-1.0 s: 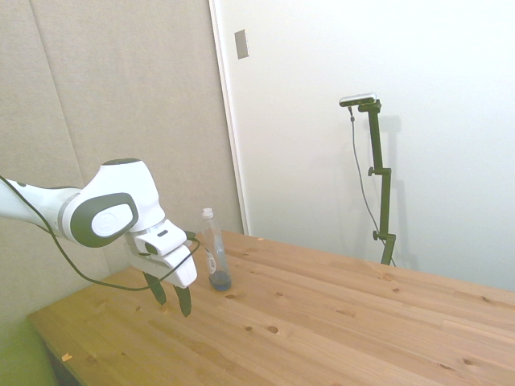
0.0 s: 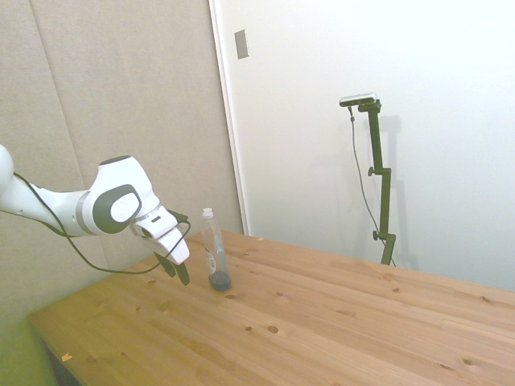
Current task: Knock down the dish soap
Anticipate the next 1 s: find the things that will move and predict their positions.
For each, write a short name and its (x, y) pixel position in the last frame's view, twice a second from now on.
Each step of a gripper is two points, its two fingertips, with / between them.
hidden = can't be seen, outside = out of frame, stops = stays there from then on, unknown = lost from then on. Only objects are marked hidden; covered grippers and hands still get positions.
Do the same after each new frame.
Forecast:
robot gripper: (172, 276)/(186, 284) (188, 264)/(195, 267) (199, 253)/(200, 255)

